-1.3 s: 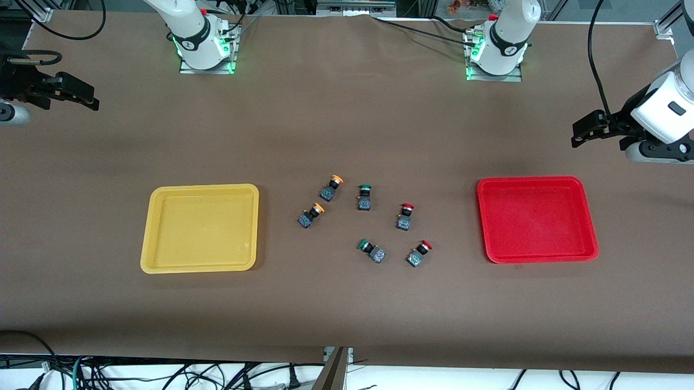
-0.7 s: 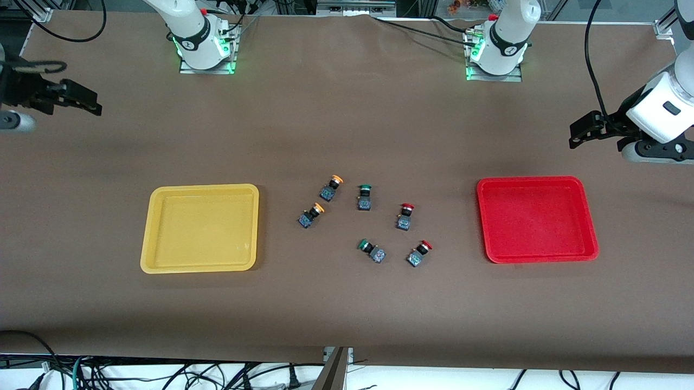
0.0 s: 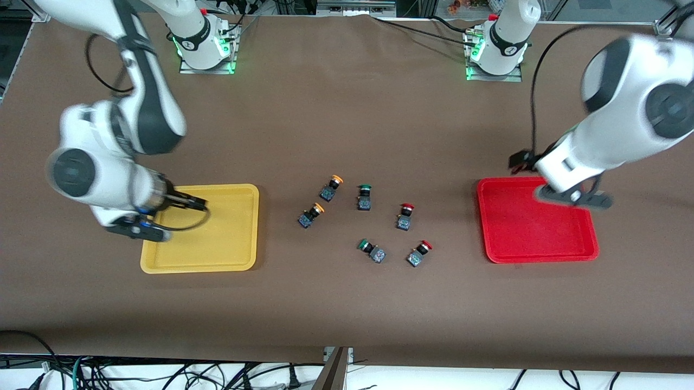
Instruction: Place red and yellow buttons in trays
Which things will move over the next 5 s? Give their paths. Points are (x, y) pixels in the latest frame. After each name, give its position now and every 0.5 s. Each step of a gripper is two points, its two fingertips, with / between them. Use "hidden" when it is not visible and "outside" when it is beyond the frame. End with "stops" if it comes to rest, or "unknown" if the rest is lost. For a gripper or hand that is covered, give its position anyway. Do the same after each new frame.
yellow push button: (310, 216) (310, 216) (310, 216) (305, 216) (230, 216) (195, 214) stops
yellow push button: (331, 188) (331, 188) (331, 188) (331, 188) (331, 188) (331, 188) (331, 188) (331, 188) (331, 188) (314, 194) (294, 201)
red push button: (419, 253) (419, 253) hidden hidden hidden hidden hidden hidden (506, 217) stops
robot's left gripper: (512, 174)/(549, 180) (430, 241)/(460, 255) (401, 249)/(427, 265) (402, 252)/(426, 267) (424, 252)/(435, 258) (501, 217)/(512, 225) (496, 214)/(513, 225) (444, 211)/(474, 221) (394, 216)/(421, 224) (401, 223)/(416, 227) (435, 219)/(448, 223)
robot's right gripper: (170, 198)/(203, 206) (253, 212)/(276, 230) (289, 212)/(308, 230) (299, 214)/(311, 223) (222, 221)/(235, 225) (182, 212)/(195, 215) (181, 215)/(207, 221) (273, 200)/(298, 214) (308, 185)/(331, 199) (317, 188)/(329, 194) (260, 209)/(272, 213)

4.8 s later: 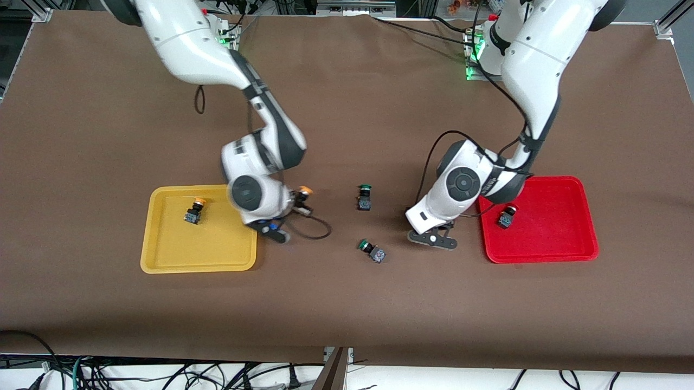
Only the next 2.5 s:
yellow push button: (300, 199) (278, 205) (256, 210) (234, 215) stops
robot's left gripper: (415, 223)/(427, 226) (514, 220)/(527, 228) (532, 215)/(546, 225) (561, 201)/(595, 222) (595, 145)/(642, 151) (589, 147)/(633, 148)
robot's right gripper: (290, 202)/(301, 207) (221, 216)/(233, 219) (199, 219)/(227, 224) (138, 186)/(174, 190) (59, 111)/(103, 117) (51, 98)/(96, 104)

